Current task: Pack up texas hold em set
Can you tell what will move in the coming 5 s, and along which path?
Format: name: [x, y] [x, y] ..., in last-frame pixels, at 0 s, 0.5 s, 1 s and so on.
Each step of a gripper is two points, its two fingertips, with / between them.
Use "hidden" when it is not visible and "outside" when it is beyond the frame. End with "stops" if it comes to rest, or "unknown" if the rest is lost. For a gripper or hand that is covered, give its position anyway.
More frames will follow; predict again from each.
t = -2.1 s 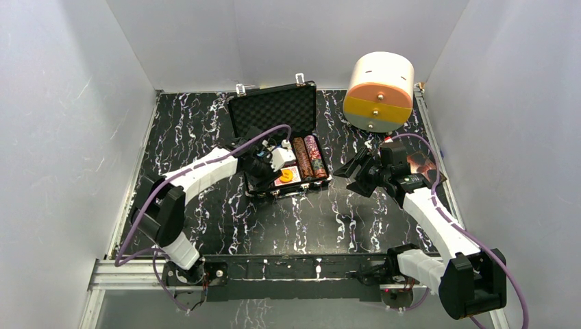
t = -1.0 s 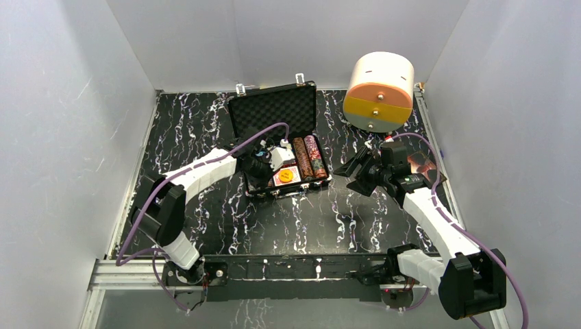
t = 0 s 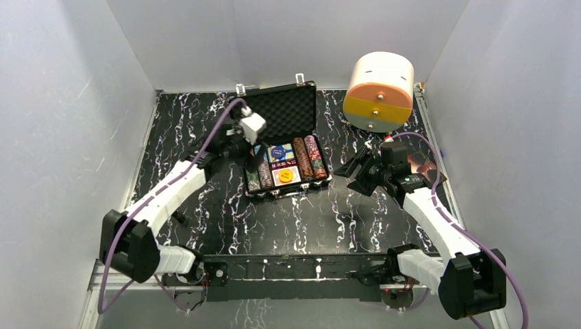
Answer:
black poker case: [280, 140] [280, 140] [280, 140] [280, 140] [281, 143] [283, 149] [285, 158] [288, 167] stops
robot's left gripper: [247, 145]/[263, 159] [202, 109]/[224, 106] [217, 94]/[235, 92] [232, 99]/[243, 103] [235, 105]/[241, 109] [236, 116]/[242, 120] [236, 129]/[244, 134] [247, 156]/[258, 163] [262, 161]/[269, 162] [273, 175]/[279, 175] [274, 176]/[279, 176]
robot's right gripper: [336, 171]/[348, 184] [336, 172]/[349, 184] [336, 172]/[349, 184] [336, 172]/[349, 184] [336, 172]/[349, 184] [336, 172]/[349, 184] [338, 161]/[352, 172] [337, 165]/[353, 176] [337, 166]/[351, 176] [332, 179]/[337, 182] [331, 181]/[333, 182]

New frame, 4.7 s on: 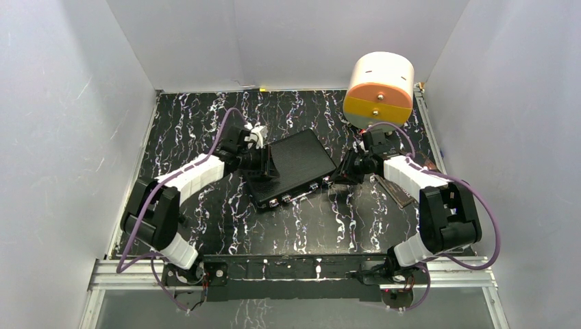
robot's left gripper: [273, 176]/[278, 176] [275, 176]/[279, 176] [277, 175]/[280, 175] [278, 175]/[280, 175] [279, 175]/[281, 175] [280, 175]/[282, 175] [278, 174]/[281, 174] [244, 195]/[262, 193] [248, 196]/[264, 192] [257, 195]/[263, 193] [260, 195]/[266, 193]
robot's right gripper: [331, 178]/[335, 181] [331, 182]/[333, 183] [328, 182]/[334, 185] [333, 171]/[340, 173] [333, 179]/[335, 179] [334, 187]/[334, 187] [332, 182]/[334, 183] [296, 192]/[304, 192] [285, 197]/[294, 197] [282, 193]/[289, 193] [280, 202]/[283, 202]

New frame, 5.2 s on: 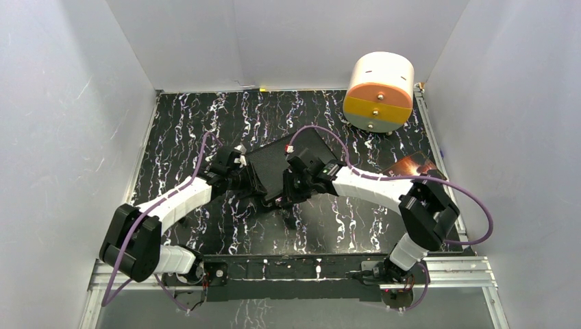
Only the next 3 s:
robot's left gripper: [260, 195]/[266, 193] [260, 195]/[266, 193] [261, 194]/[267, 192] [261, 194]/[267, 192] [261, 194]/[267, 192] [240, 190]/[259, 186] [179, 145]/[210, 141]
robot's right gripper: [282, 203]/[284, 203] [286, 206]/[289, 205] [282, 198]/[287, 198] [286, 204]/[288, 203] [286, 201]/[287, 201] [300, 185]/[309, 184] [346, 151]/[378, 154]

